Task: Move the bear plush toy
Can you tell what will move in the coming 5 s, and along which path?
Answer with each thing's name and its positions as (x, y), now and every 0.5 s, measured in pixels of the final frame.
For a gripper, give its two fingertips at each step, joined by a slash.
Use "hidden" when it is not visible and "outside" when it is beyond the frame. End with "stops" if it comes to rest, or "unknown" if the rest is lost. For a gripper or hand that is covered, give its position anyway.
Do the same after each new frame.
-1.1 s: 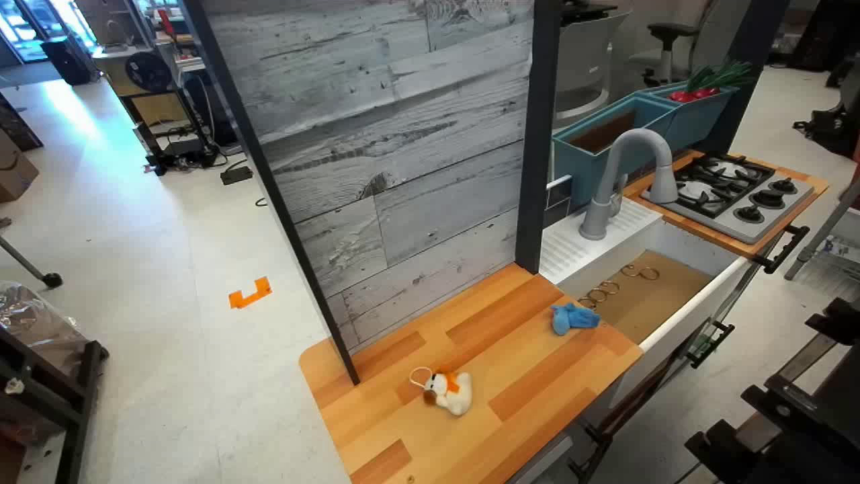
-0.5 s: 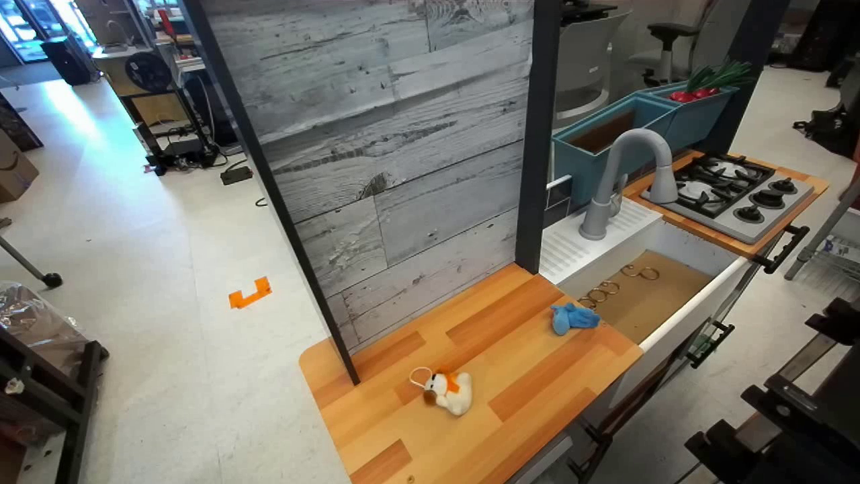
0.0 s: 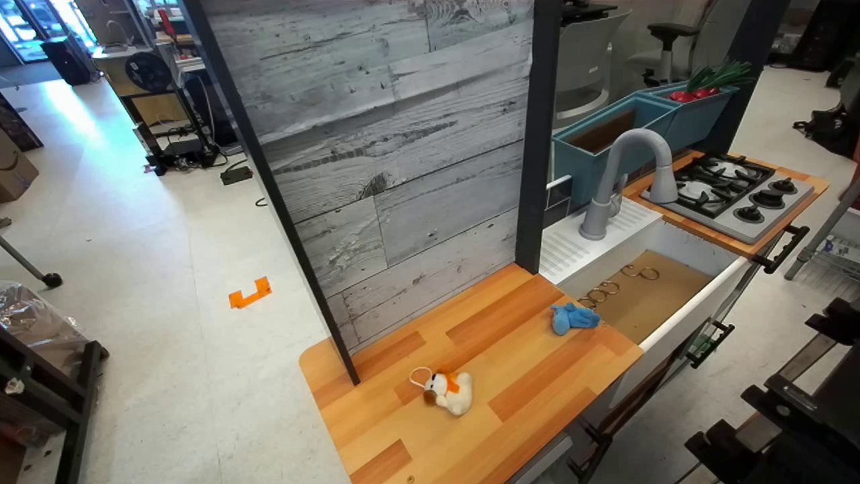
white bear plush toy with orange scarf: (449, 391) (449, 391) (449, 391) (449, 391) (449, 391) (449, 391) (449, 391) (449, 391) (445, 390) (438, 387) (446, 364)
gripper: outside outside outside (694, 203)/(625, 258) (550, 276)/(494, 321) (500, 319)/(452, 359) (469, 344)/(425, 390) (462, 371)/(428, 413) (444, 388)/(433, 402) (435, 381)/(427, 391) (445, 357)/(437, 366)

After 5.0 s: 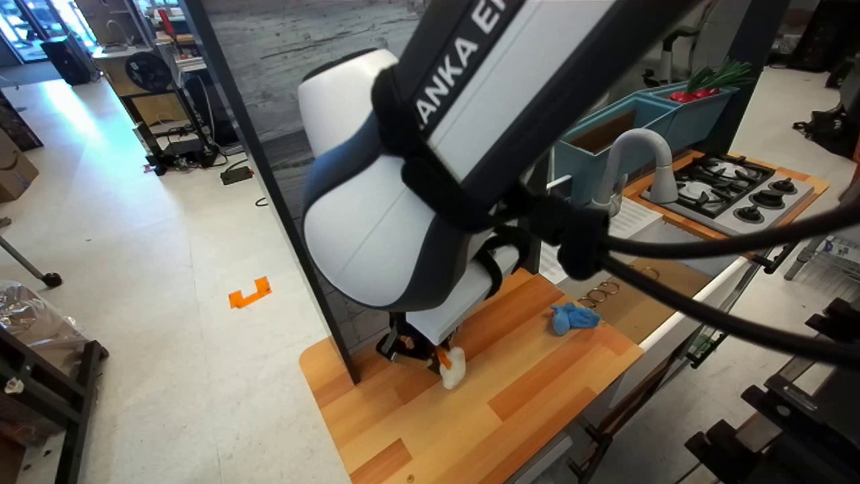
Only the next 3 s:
white bear plush toy with orange scarf: (446, 364) (460, 338) (481, 320) (489, 316) stops
gripper: (445, 357)/(437, 366) (459, 331)/(451, 339) (482, 313)/(474, 320) (498, 302)/(472, 323) (510, 290)/(465, 326) (529, 255)/(478, 293) (558, 232)/(504, 270)

